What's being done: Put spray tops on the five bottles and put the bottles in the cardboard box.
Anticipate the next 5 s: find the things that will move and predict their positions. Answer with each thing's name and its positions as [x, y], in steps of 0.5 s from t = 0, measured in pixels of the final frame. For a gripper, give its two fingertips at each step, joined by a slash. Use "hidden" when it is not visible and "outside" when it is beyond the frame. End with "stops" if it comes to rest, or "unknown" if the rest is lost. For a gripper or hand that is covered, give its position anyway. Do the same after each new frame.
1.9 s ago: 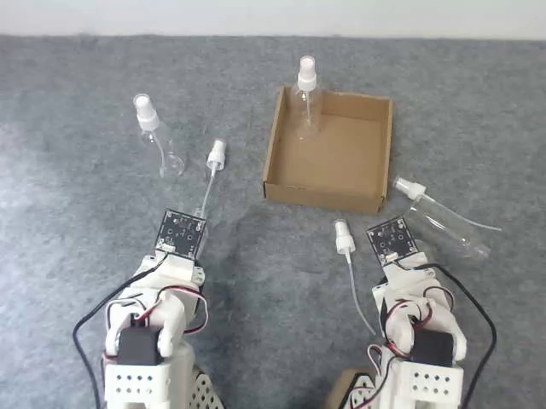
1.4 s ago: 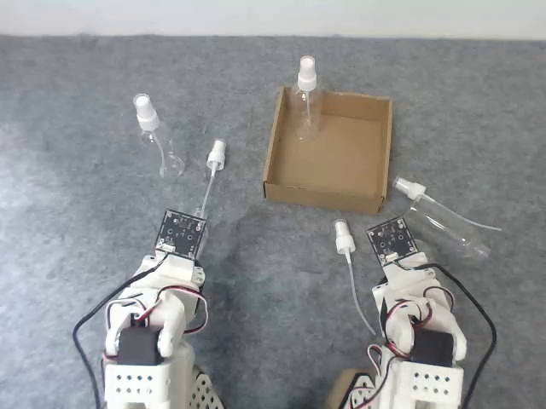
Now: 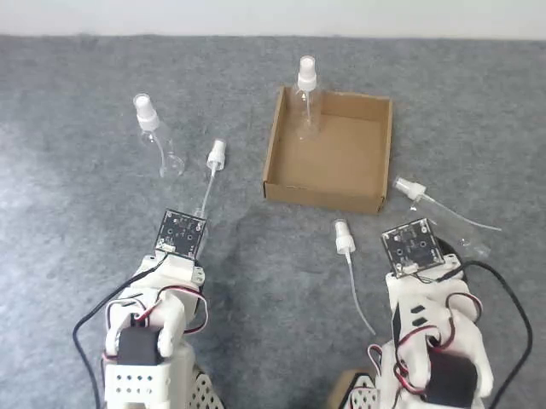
right gripper: [404, 247]/[433, 236] [406, 248]/[440, 228] [406, 248]/[443, 224] [409, 246]/[448, 221] [418, 243]/[457, 216] [429, 241]/[465, 211] [436, 240]/[468, 210] [440, 240]/[464, 213] [490, 247]/[511, 225] outside outside

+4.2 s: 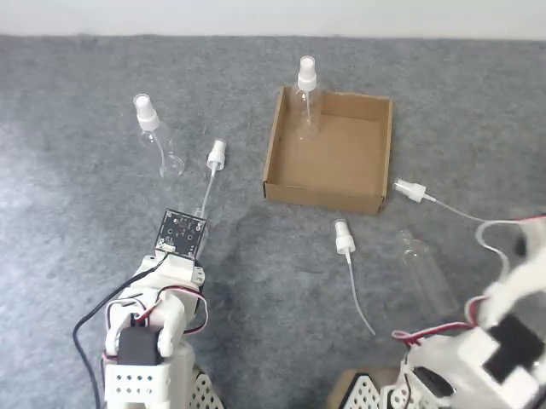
white spray top with tube: [351, 267] [351, 267] [351, 267] [351, 267] [351, 267] [351, 267] [351, 267] [351, 267] [351, 267] [337, 268] [293, 271]
left gripper: [179, 247]/[186, 249] [179, 247]/[186, 249] [179, 247]/[186, 249] [179, 247]/[186, 249] [179, 247]/[186, 248] [178, 238]/[185, 240] [192, 205]/[201, 211] [266, 192]/[291, 209] [314, 224]/[344, 231] [321, 233]/[341, 235] [305, 239]/[319, 247]
right gripper: [521, 252]/[543, 232] outside outside outside [511, 333]/[526, 307] [503, 314]/[523, 291] [485, 288]/[508, 267] [478, 287]/[502, 266] stops

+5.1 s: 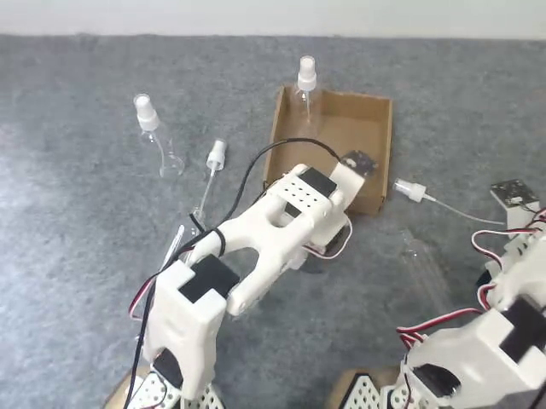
clear plastic bottle: hidden hidden hidden hidden [254, 256] [266, 239] [279, 225] [300, 222] [295, 225] [290, 227] [300, 211]
white spray top with tube: [283, 272] [266, 285] [217, 228] [138, 168] [160, 164] [211, 180] [257, 193] [286, 200] [273, 197] [261, 193] [268, 173]
left gripper: [301, 240]/[314, 251] [286, 253]/[298, 264] [228, 173]/[244, 180] [92, 118]/[119, 112] [107, 124]/[128, 116] [170, 141]/[191, 137] [225, 156]/[245, 157] [248, 165]/[268, 169] [233, 168]/[270, 170] [218, 171]/[271, 172] [210, 164]/[262, 166]
right gripper: [479, 285]/[502, 264] [479, 285]/[502, 264] [457, 181]/[489, 169] [263, 221]/[286, 196] [233, 262]/[255, 236] [241, 242]/[267, 216] [251, 226]/[281, 200] [267, 224]/[301, 197] [261, 224]/[295, 194] [254, 225]/[290, 192] [266, 207]/[304, 180]

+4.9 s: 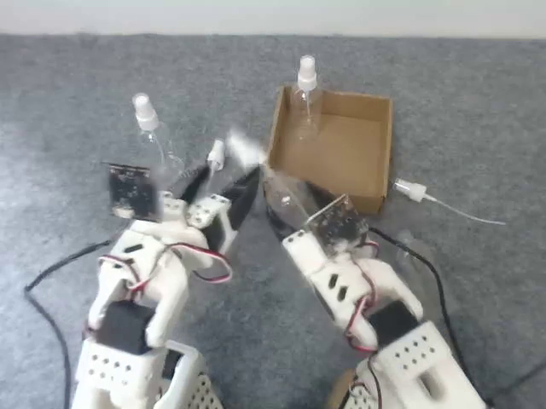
clear plastic bottle: [300, 212] [298, 204] [296, 212] [294, 219] [291, 224] [295, 211] [312, 153] [290, 146] [295, 174] [345, 113] [357, 97]
white spray top with tube: [269, 175] [265, 167] [264, 176] [265, 187] [273, 201] [281, 188] [301, 123] [282, 114] [296, 151] [349, 93] [362, 78]
left gripper: [209, 164]/[260, 164] [212, 161]/[270, 170] [183, 143]/[234, 143] [167, 130]/[213, 125] [195, 139]/[242, 143] [198, 145]/[248, 152] [228, 163]/[284, 186] [242, 166]/[291, 202] [250, 166]/[296, 205] [246, 167]/[287, 188] [240, 167]/[261, 175]
right gripper: [266, 207]/[305, 181] [265, 204]/[304, 179] [263, 209]/[301, 183] [260, 213]/[298, 187] [257, 215]/[295, 189] [263, 201]/[303, 176] [277, 141]/[325, 116] [256, 134]/[303, 115] [260, 153]/[311, 142] [322, 95]/[364, 89] [339, 79]/[375, 77]

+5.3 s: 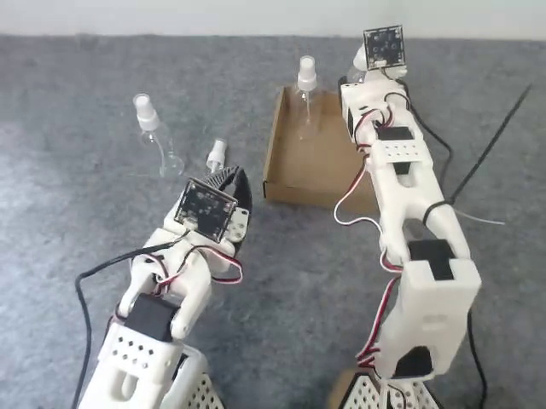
clear plastic bottle: [357, 95] [364, 91] [365, 95] [366, 98] [367, 100] [368, 100] [369, 101] [370, 105] [371, 108] stops
white spray top with tube: [362, 78] [369, 74] [370, 77] [370, 80] [371, 82] [373, 84] [375, 85] hidden hidden hidden [375, 89]
left gripper: [237, 166]/[242, 169] [188, 167]/[193, 168] [186, 166]/[191, 168] [186, 166]/[191, 168] [186, 166]/[191, 168] [186, 166]/[191, 168] [186, 166]/[191, 168] [186, 167]/[191, 168] [187, 167]/[192, 169] [184, 168]/[189, 169] [178, 167]/[184, 169]
right gripper: [341, 78]/[375, 78] [348, 75]/[382, 77] [349, 80]/[382, 82] [349, 84]/[382, 86] [349, 85]/[385, 87] [348, 86]/[389, 87] [348, 86]/[393, 88] [351, 82]/[396, 84] [353, 78]/[398, 80] [370, 93]/[414, 89] [405, 142]/[443, 124]

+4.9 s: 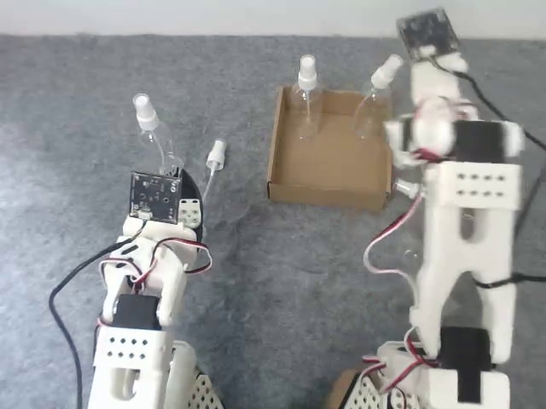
white spray top with tube: [439, 201] [439, 201] hidden hidden hidden hidden [264, 246] [268, 263] [270, 273] stops
left gripper: [178, 167]/[183, 169] [179, 167]/[184, 169] [179, 167]/[184, 169] [179, 167]/[184, 169] [179, 167]/[184, 169] [179, 168]/[185, 170] [180, 170]/[185, 171] [181, 173]/[186, 174] [190, 181]/[199, 183] [211, 199]/[231, 202] [224, 209]/[250, 214]
right gripper: [401, 129]/[443, 113] [421, 194]/[442, 165] [404, 199]/[421, 176] [407, 196]/[418, 180] [422, 160]/[433, 147] [360, 167]/[373, 156] [241, 218]/[257, 210] [264, 209]/[288, 195] [306, 217]/[335, 199] [374, 251]/[406, 232] [415, 272]/[449, 251]

